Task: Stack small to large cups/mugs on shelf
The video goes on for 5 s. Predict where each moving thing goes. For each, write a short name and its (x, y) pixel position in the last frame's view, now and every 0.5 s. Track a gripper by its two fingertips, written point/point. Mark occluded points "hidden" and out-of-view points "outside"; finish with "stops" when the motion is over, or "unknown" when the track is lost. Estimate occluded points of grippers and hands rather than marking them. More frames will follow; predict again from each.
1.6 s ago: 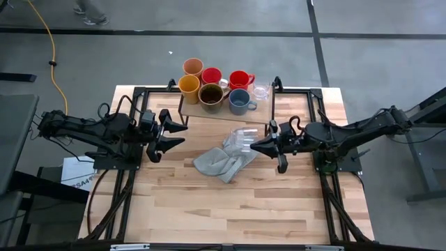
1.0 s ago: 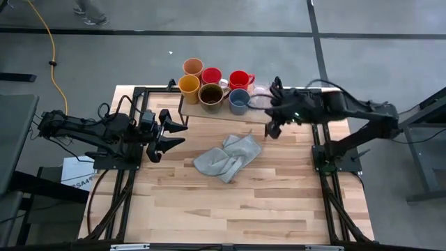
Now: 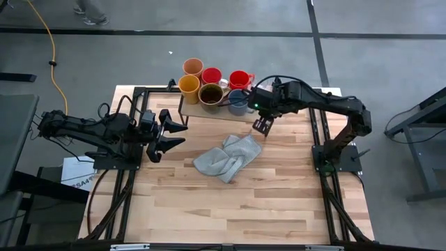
robot's right gripper: (263, 112)/(263, 112) (263, 113)/(263, 113) (262, 115)/(262, 115) (263, 114)/(263, 114) (263, 114)/(263, 114) (262, 115)/(263, 113) (259, 109)/(260, 107) (268, 113)/(269, 111) (276, 122)/(276, 122) (273, 113)/(273, 113) (278, 111)/(278, 111)

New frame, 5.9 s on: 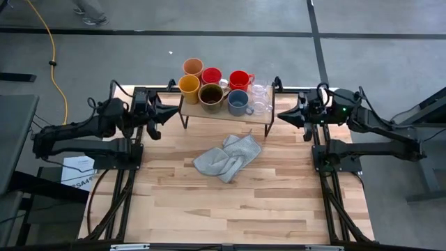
robot's left gripper: (180, 110)/(180, 110) (177, 118)/(177, 118) (174, 129)/(174, 129) (164, 134)/(164, 134) (173, 141)/(173, 141) (175, 142)/(175, 142) stops
robot's right gripper: (277, 115)/(277, 115) (285, 111)/(285, 111) (286, 111)/(286, 111) (285, 115)/(285, 115) (285, 114)/(285, 114) (285, 116)/(285, 116) (273, 133)/(273, 133) (275, 142)/(275, 142) (275, 139)/(275, 139) (280, 135)/(280, 135) (280, 142)/(280, 142)

